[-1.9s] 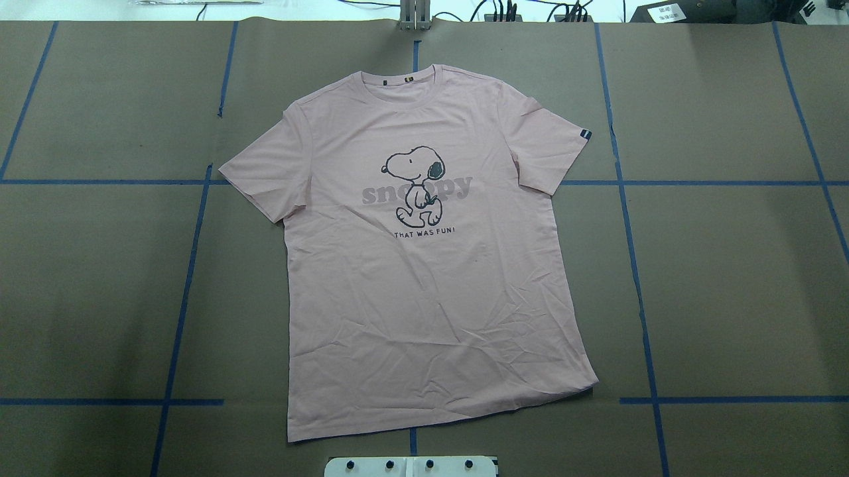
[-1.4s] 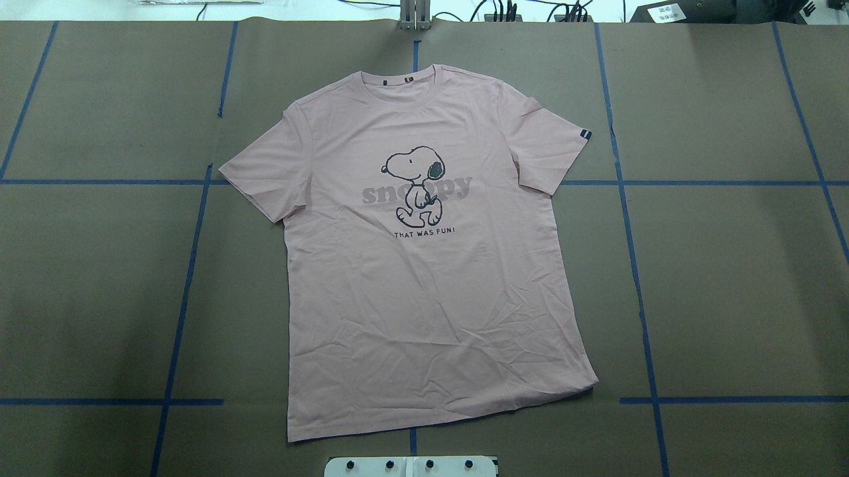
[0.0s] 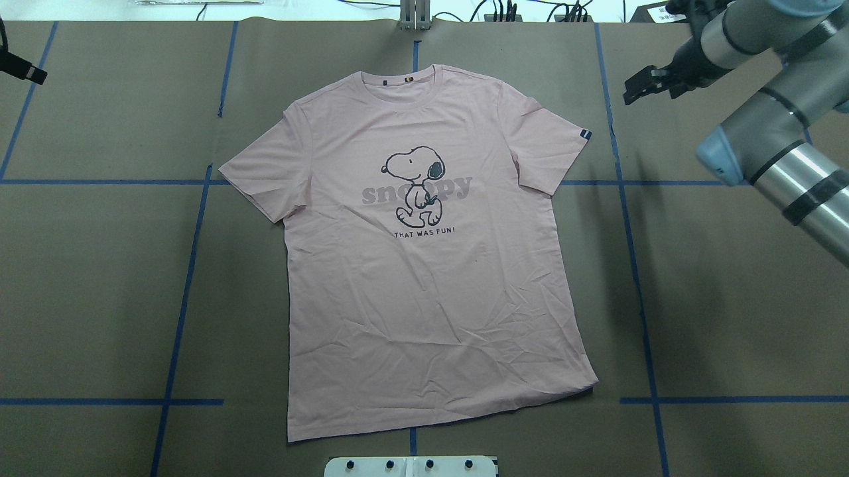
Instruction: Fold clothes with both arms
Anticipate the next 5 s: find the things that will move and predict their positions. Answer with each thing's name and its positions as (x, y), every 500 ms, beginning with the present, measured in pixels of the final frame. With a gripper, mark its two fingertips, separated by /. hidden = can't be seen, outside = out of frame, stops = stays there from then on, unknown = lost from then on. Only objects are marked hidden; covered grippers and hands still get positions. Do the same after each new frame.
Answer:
robot's left gripper: (2, 56)/(44, 78) (27, 55)/(72, 72) (30, 54)/(76, 70) (29, 56)/(76, 71) (28, 58)/(74, 73) (27, 59)/(73, 74) (27, 60)/(73, 75) (26, 60)/(72, 75) (24, 60)/(70, 75) (24, 60)/(70, 75) (45, 63)/(92, 75)
robot's right gripper: (625, 102)/(667, 96) (582, 124)/(623, 119) (569, 131)/(610, 126) (573, 134)/(611, 129) (572, 136)/(606, 131) (575, 137)/(597, 134) (581, 135)/(582, 134) (553, 123)/(554, 123) (490, 124)/(491, 124) (445, 118)/(451, 118) (425, 125)/(459, 123)

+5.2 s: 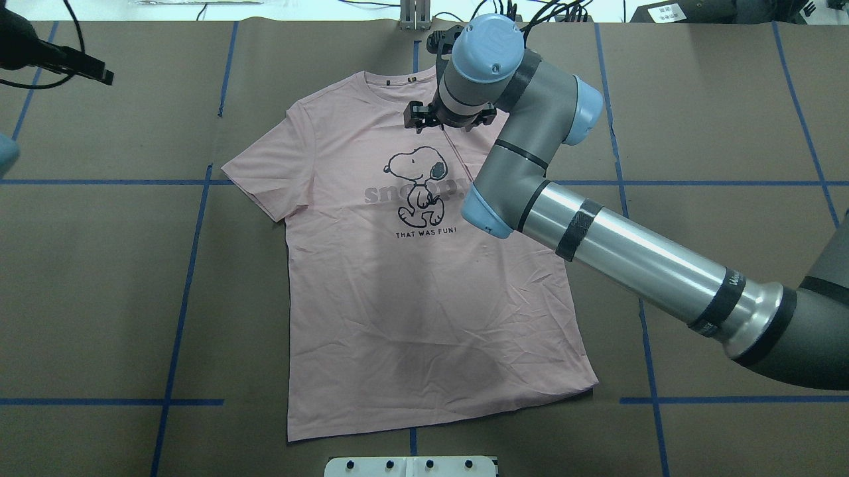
robot's left gripper: (78, 74)/(125, 83) (177, 125)/(223, 122) (211, 170)/(255, 163) (212, 176)/(254, 169) (221, 175)/(250, 170) (244, 167)/(245, 167) (275, 148)/(276, 148) (342, 135)/(343, 135) (361, 129)/(361, 128) (358, 136)/(376, 129) (331, 164)/(374, 147)
robot's right gripper: (422, 132)/(468, 130) (496, 132)/(547, 134) (544, 126)/(596, 127) (546, 127)/(598, 127) (546, 127)/(598, 128) (547, 129)/(599, 129) (550, 131)/(601, 132) (552, 133)/(603, 133) (552, 135)/(603, 135) (550, 139)/(600, 140) (542, 156)/(593, 160)

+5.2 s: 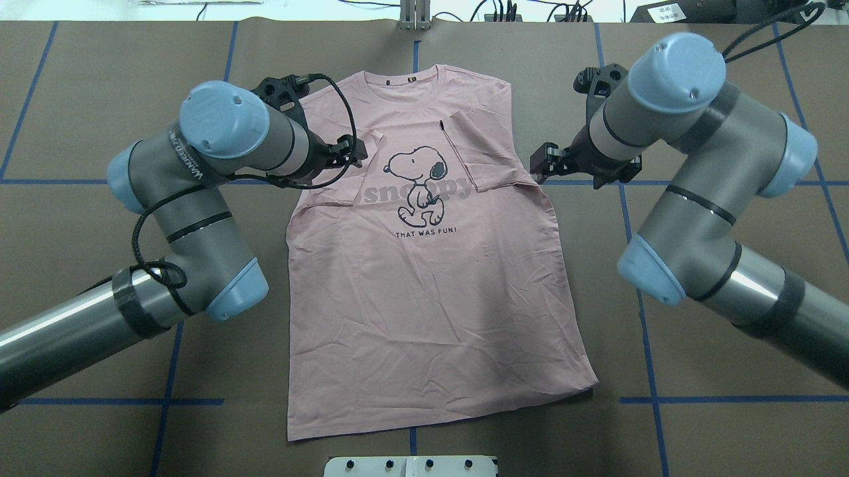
robot's left gripper: (315, 178)/(360, 163) (274, 245)/(324, 234) (261, 258)/(312, 247) (261, 259)/(313, 248) (261, 259)/(312, 248) (261, 259)/(312, 248) (261, 259)/(312, 248) (262, 259)/(313, 248) (260, 271)/(311, 258) (259, 359)/(311, 342) (264, 422)/(316, 401)
robot's right gripper: (541, 178)/(592, 183) (547, 276)/(599, 283) (567, 360)/(619, 365) (574, 379)/(626, 384) (559, 382)/(611, 386) (560, 383)/(609, 386) (564, 382)/(603, 385) (580, 382)/(586, 383) (582, 372)/(584, 372) stops

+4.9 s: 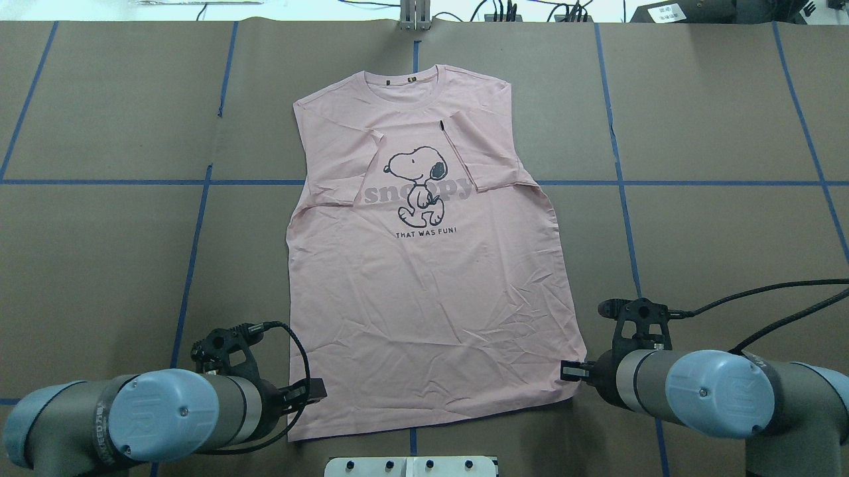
pink Snoopy T-shirt: (424, 257) (424, 257) (424, 257) (424, 257) (424, 257) (424, 257) (423, 260) (418, 276) (420, 318) (429, 331) (428, 309)
robot's left gripper: (263, 413)/(315, 393) (268, 426)/(318, 406) (274, 429)/(321, 411) (274, 432)/(317, 416) (281, 430)/(312, 419) (297, 425)/(299, 424) (295, 421)/(295, 421) (269, 430)/(270, 430) (256, 473)/(257, 473) (254, 474)/(255, 474) (267, 392)/(268, 391)
robot's right gripper: (576, 370)/(578, 370) (576, 369)/(577, 370) (577, 368)/(578, 368) (576, 367)/(578, 367) (577, 366)/(578, 366) (577, 366)/(578, 366) (579, 364)/(581, 365) (582, 390)/(583, 390) (596, 474)/(598, 475) outside (585, 371)/(586, 371)

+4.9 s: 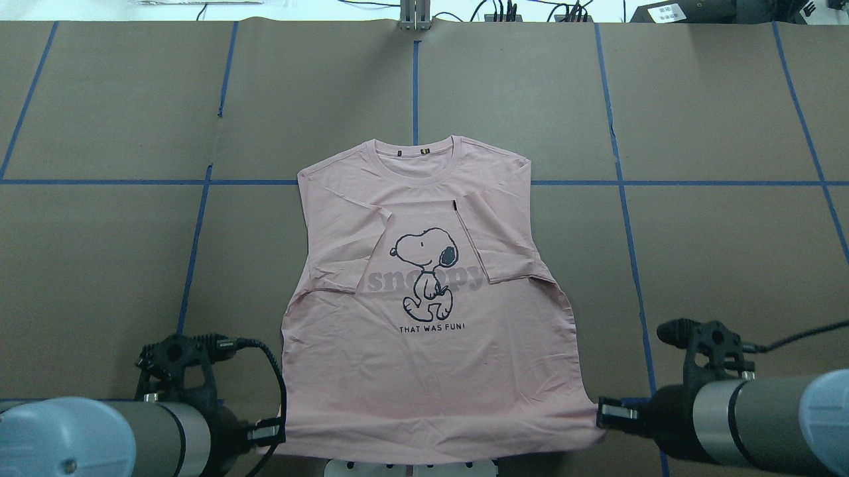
pink Snoopy T-shirt: (428, 315) (425, 287) (422, 258) (420, 232) (422, 224) stops
robot's left gripper: (264, 417)/(264, 417) (263, 308)/(264, 308) (275, 214)/(276, 214) (271, 178)/(272, 178) (270, 171)/(271, 171) (279, 163)/(279, 163) (283, 161)/(284, 161) (268, 162)/(303, 156) (266, 162)/(314, 153) stops
robot's right gripper: (593, 401)/(594, 401) (577, 273)/(579, 273) (542, 178)/(543, 178) (532, 128)/(533, 128) (532, 125)/(533, 125) (531, 124)/(532, 124) (521, 126)/(531, 127) (509, 132)/(552, 136) (541, 191)/(590, 198) (536, 251)/(584, 256) (537, 266)/(584, 271)

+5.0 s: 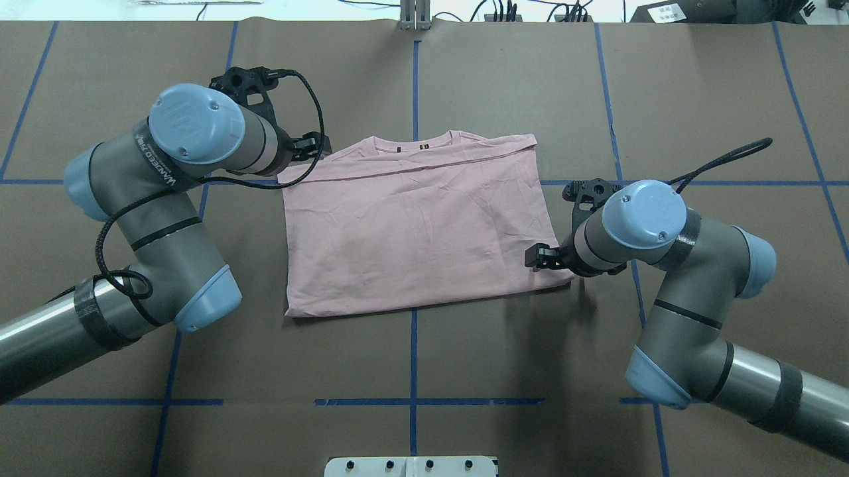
pink Snoopy T-shirt: (422, 224) (422, 224) (422, 224) (433, 238) (475, 297) (489, 322) stops
robot's left gripper: (270, 165)/(319, 154) (270, 165)/(320, 154) (270, 164)/(319, 153) (268, 163)/(318, 152) (266, 163)/(317, 152) (280, 182)/(332, 173) (298, 258)/(349, 241) (313, 333)/(359, 308) (308, 334)/(349, 312) (312, 330)/(339, 315) (323, 312)/(324, 312)
robot's right gripper: (537, 267)/(584, 271) (536, 273)/(581, 276) (553, 277)/(567, 278) (577, 309)/(577, 309) (587, 434)/(588, 434) outside (521, 398)/(577, 406) (529, 327)/(583, 341) (531, 319)/(585, 333) stops

